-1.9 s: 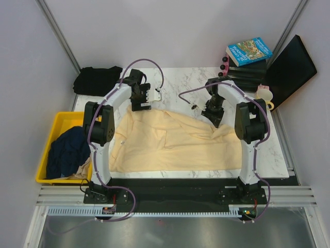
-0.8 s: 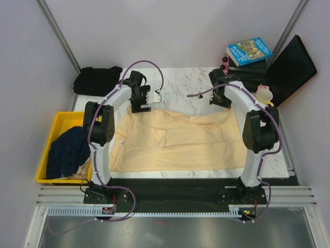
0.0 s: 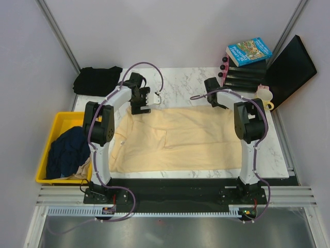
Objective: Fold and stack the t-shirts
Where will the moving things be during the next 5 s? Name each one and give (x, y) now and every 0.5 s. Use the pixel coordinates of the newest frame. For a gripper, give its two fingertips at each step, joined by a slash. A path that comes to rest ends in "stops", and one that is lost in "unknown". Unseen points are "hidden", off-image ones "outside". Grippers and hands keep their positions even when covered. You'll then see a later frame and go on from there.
pale yellow t-shirt: (178, 139) (178, 139) (179, 139) (179, 139) (179, 139) (179, 139) (179, 139) (178, 139) (177, 136) (175, 126) (172, 125)
robot's left gripper: (139, 99)/(140, 113) (138, 99)/(139, 114) (137, 100)/(138, 115) (136, 98)/(137, 113) (135, 97)/(136, 112) (129, 86)/(132, 101) (134, 104)/(134, 116) (133, 113)/(133, 113) (131, 108)/(131, 108) (127, 96)/(127, 96) (122, 96)/(122, 96)
robot's right gripper: (234, 104)/(235, 102) (231, 97)/(235, 91) (228, 106)/(236, 100) (226, 107)/(232, 103) (228, 105)/(228, 105) (231, 105)/(231, 105) (230, 106)/(230, 106) (227, 104)/(227, 104) (227, 103)/(227, 103) (227, 90)/(227, 90) (224, 97)/(224, 97)

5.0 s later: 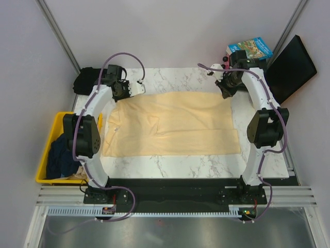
pale yellow t-shirt: (172, 125) (171, 131) (171, 135) (171, 136) (171, 137) (170, 137) (170, 137) (170, 137) (170, 137) (170, 137) (168, 126)
robot's left gripper: (122, 96)/(122, 96) (118, 109)/(118, 109) (117, 114)/(117, 114) (115, 121)/(115, 121) (114, 126)/(114, 126) (113, 131)/(113, 131) (115, 121)/(109, 133) (121, 108)/(118, 118) (124, 116)/(122, 126) (127, 122)/(125, 130) (125, 113)/(124, 121)
robot's right gripper: (224, 97)/(224, 97) (229, 111)/(229, 111) (234, 115)/(234, 115) (234, 123)/(234, 123) (234, 126)/(234, 126) (233, 131)/(233, 131) (235, 137)/(234, 126) (220, 115)/(220, 115) (207, 120)/(207, 120) (207, 127)/(207, 127) (208, 113)/(208, 113)

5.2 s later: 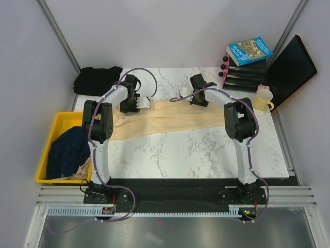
pale yellow t-shirt: (168, 118) (168, 111) stops
robot's left gripper: (125, 104)/(124, 113) (127, 96)/(127, 105) (130, 87)/(132, 100) (132, 81)/(134, 94) (136, 88)/(137, 101) (137, 95)/(137, 101) (137, 96)/(137, 96) (137, 89)/(137, 89) (136, 90)/(136, 90) (135, 91)/(135, 91) (133, 108)/(133, 108)
robot's right gripper: (205, 104)/(205, 104) (202, 98)/(202, 98) (196, 105)/(198, 101) (195, 105)/(197, 101) (195, 105)/(197, 101) (195, 105)/(196, 103) stops

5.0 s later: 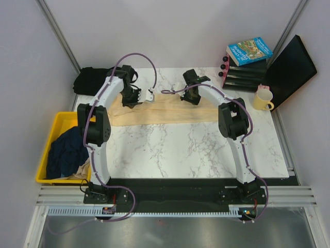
robot's left gripper: (133, 108)/(133, 108) (138, 103)/(138, 103) (140, 104)/(139, 108) (122, 97)/(122, 103) (120, 95)/(121, 99) (117, 93)/(117, 96) (120, 89)/(121, 94) (119, 91)/(119, 95) (118, 98)/(118, 100) (116, 97)/(117, 100) (115, 98)/(115, 101)
robot's right gripper: (194, 105)/(194, 104) (194, 105)/(194, 104) (194, 105)/(195, 101) (193, 104)/(194, 100) (192, 102)/(193, 99) (196, 99)/(197, 97) (199, 100)/(202, 94) (195, 101)/(197, 94) (205, 86)/(205, 86) (218, 95)/(218, 95) (221, 94)/(221, 94)

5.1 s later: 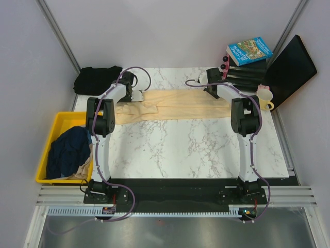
robot's left gripper: (115, 98)/(115, 101) (121, 76)/(122, 85) (136, 94)/(136, 103) (135, 97)/(136, 105) (135, 98)/(135, 106) (136, 103)/(136, 103) (136, 98)/(136, 104) (137, 108)/(137, 111) (136, 108)/(136, 108) (133, 107)/(133, 107) (137, 109)/(137, 109)
robot's right gripper: (221, 94)/(221, 94) (214, 98)/(218, 92) (204, 101)/(207, 94) (218, 99)/(221, 93) (221, 98)/(225, 91) (218, 93)/(223, 86) (214, 94)/(218, 87) (213, 95)/(217, 88) (211, 95)/(215, 88) stops

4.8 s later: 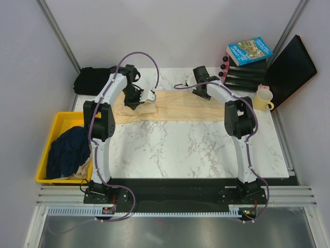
pale yellow t-shirt: (170, 106) (170, 106) (170, 107) (169, 107) (168, 106) (167, 106) (169, 110) (173, 112) (177, 112) (179, 114) (180, 115)
robot's left gripper: (135, 110)/(135, 110) (140, 111)/(140, 111) (133, 123)/(132, 127) (125, 104)/(125, 104) (120, 100)/(120, 100) (118, 97)/(118, 97) (124, 91)/(124, 91) (145, 85)/(145, 85) (149, 76)/(149, 78) (143, 58)/(144, 72) (132, 61)/(134, 76)
robot's right gripper: (210, 96)/(214, 89) (210, 96)/(213, 89) (209, 100)/(213, 92) (210, 95)/(210, 95) (209, 93)/(209, 93) (216, 98)/(216, 98) (219, 111)/(219, 111) (204, 125)/(204, 125) (203, 130)/(203, 130) (213, 114)/(213, 114) (221, 122)/(221, 122)

